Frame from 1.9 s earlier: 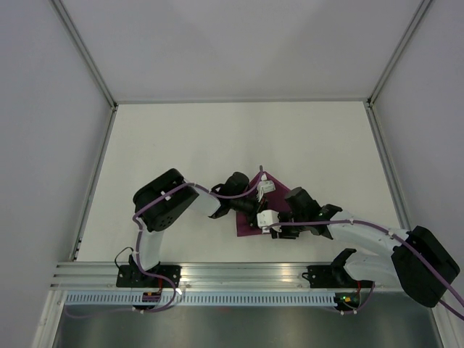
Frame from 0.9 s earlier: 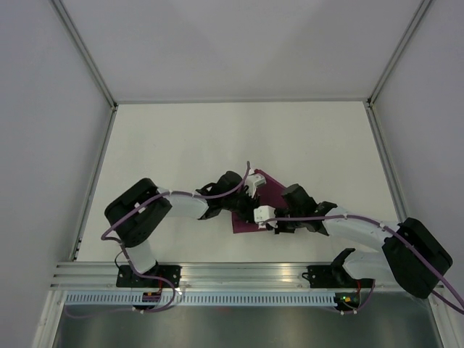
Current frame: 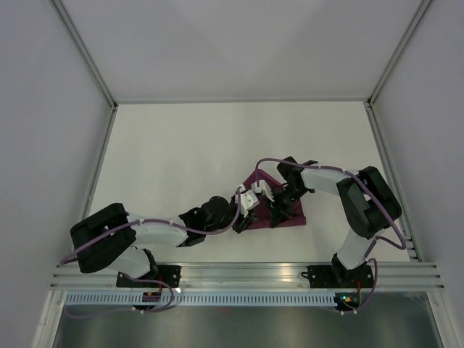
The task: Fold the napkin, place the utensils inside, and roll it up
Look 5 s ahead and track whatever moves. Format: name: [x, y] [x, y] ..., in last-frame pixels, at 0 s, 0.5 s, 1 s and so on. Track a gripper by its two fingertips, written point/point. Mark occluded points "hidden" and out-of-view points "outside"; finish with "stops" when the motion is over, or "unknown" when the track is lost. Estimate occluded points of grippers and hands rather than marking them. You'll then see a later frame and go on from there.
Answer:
robot's left gripper: [255, 211]/[259, 217] [265, 222]/[267, 230] [272, 225]/[273, 231] [275, 229]/[275, 229] [275, 227]/[275, 227] [268, 224]/[268, 224] [271, 222]/[271, 222] [270, 222]/[270, 222] [268, 221]/[269, 222] [257, 212]/[263, 218] [242, 200]/[250, 208]
robot's right gripper: [271, 226]/[271, 224] [272, 229]/[272, 228] [275, 230]/[275, 230] [277, 231]/[277, 227] [277, 221]/[277, 213] [279, 202]/[282, 190] [278, 227]/[278, 212] [273, 229]/[272, 216] [270, 223]/[270, 219] [268, 222]/[268, 219] [269, 219]/[268, 217]

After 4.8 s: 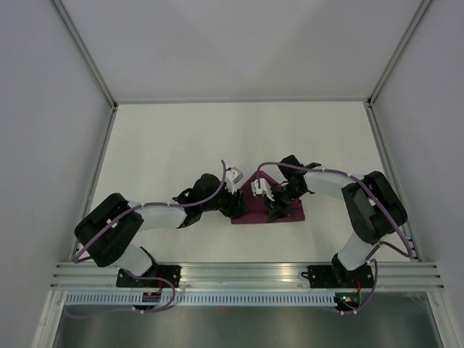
purple napkin: [267, 203] [268, 203] [268, 206] [270, 206] [273, 205] [274, 204] [277, 205] [276, 206] [272, 206] [267, 205] [266, 204]
robot's left gripper: [242, 204]/[250, 210] [257, 206]/[264, 218] [260, 209]/[264, 224] [267, 211]/[270, 223] [272, 221]/[272, 222] [272, 219]/[272, 221] [276, 217]/[277, 218] [275, 218]/[275, 218] [272, 219]/[272, 220] [259, 214]/[264, 217] [241, 198]/[249, 204]
robot's right gripper: [269, 220]/[268, 218] [269, 219]/[268, 217] [270, 221]/[269, 219] [272, 221]/[272, 220] [274, 222]/[274, 220] [277, 205]/[277, 197] [290, 211]/[291, 199] [284, 225]/[284, 210] [278, 219]/[278, 213] [272, 217]/[272, 214] [270, 215]/[270, 213]

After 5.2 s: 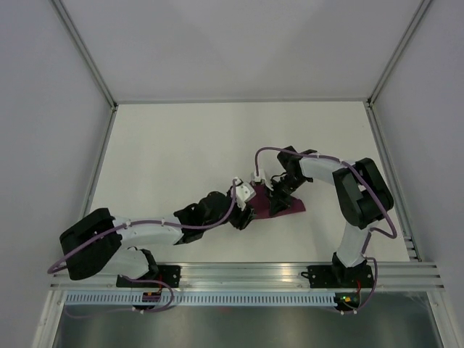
purple napkin: [266, 204] [269, 209] [272, 211] [272, 212] [271, 214] [273, 212] [272, 211] [270, 210] [269, 211] stops
robot's left gripper: [248, 202]/[257, 213] [260, 208]/[266, 224] [268, 216]/[271, 224] [271, 223]/[271, 223] [271, 222]/[271, 222] [271, 221]/[271, 221] [273, 219]/[273, 219] [270, 219]/[270, 219] [268, 220]/[268, 220] [264, 217]/[266, 220] [249, 200]/[255, 205]
robot's right gripper: [270, 215]/[270, 213] [271, 222]/[271, 221] [272, 223]/[272, 222] [274, 225]/[274, 222] [278, 214]/[278, 204] [288, 203]/[290, 189] [283, 223]/[285, 205] [275, 231]/[274, 212] [270, 223]/[269, 217] [267, 221]/[267, 218] [268, 220]/[267, 217]

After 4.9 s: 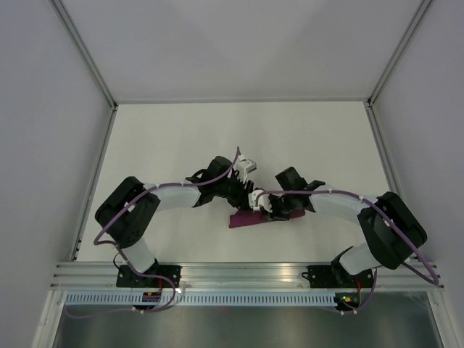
robot's left gripper: [252, 204]/[257, 208] [236, 194]/[246, 201] [254, 207]/[262, 219] [263, 210]/[269, 226] [269, 220]/[269, 220] [271, 216]/[271, 216] [269, 213]/[269, 213] [269, 215]/[269, 215] [268, 220]/[268, 220] [265, 217]/[268, 220] [250, 197]/[256, 202]
robot's right gripper: [268, 220]/[267, 217] [268, 217]/[268, 215] [269, 218]/[268, 217] [270, 220]/[270, 219] [272, 220]/[272, 219] [272, 212]/[273, 202] [280, 203]/[283, 189] [278, 224]/[278, 209] [273, 225]/[273, 214] [271, 220]/[271, 217] [271, 218]/[271, 216]

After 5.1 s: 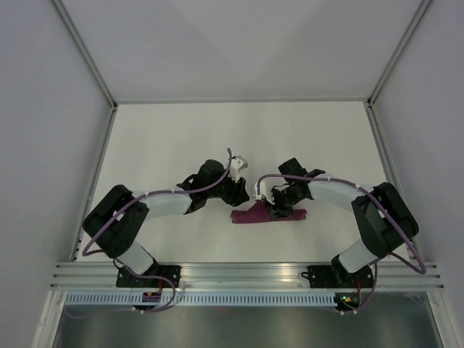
robot's left gripper: [243, 192]/[249, 198] [249, 202]/[255, 213] [263, 209]/[267, 221] [269, 211]/[271, 217] [273, 215]/[273, 215] [277, 215]/[277, 215] [276, 214]/[276, 214] [273, 216]/[273, 216] [273, 218]/[273, 218] [267, 212]/[270, 216] [241, 190]/[248, 195]
robot's right gripper: [271, 218]/[271, 215] [271, 216]/[271, 215] [271, 216]/[271, 215] [271, 217]/[271, 215] [275, 218]/[274, 213] [283, 205]/[284, 197] [292, 205]/[295, 191] [279, 224]/[280, 208] [276, 222]/[276, 213] [274, 220]/[274, 215] [273, 218]/[272, 215]

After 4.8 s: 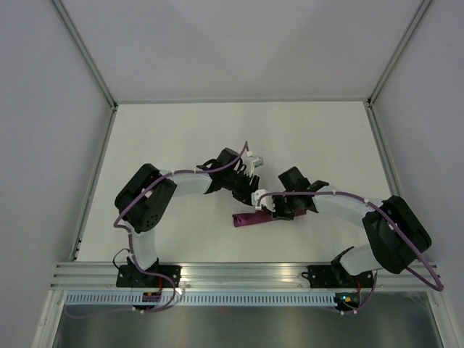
purple napkin: [270, 215] [269, 214] [268, 213] [270, 218] [272, 221] [273, 220] [274, 218] [279, 212] [289, 204] [295, 199] [299, 195]
robot's left gripper: [256, 202]/[261, 206] [229, 184]/[236, 190] [247, 196]/[254, 206] [263, 210]/[267, 224] [268, 216]/[271, 229] [272, 221]/[273, 226] [271, 216]/[273, 221] [276, 214]/[279, 217] [289, 204]/[292, 206] [295, 198]/[299, 199] [298, 195]/[302, 195]
robot's right gripper: [273, 219]/[272, 215] [272, 217]/[272, 215] [272, 217]/[272, 216] [273, 224]/[272, 222] [274, 225]/[274, 224] [276, 226]/[276, 223] [275, 214]/[275, 207] [277, 182]/[282, 174] [296, 171]/[305, 164] [302, 182]/[313, 178] [299, 183]/[312, 182]

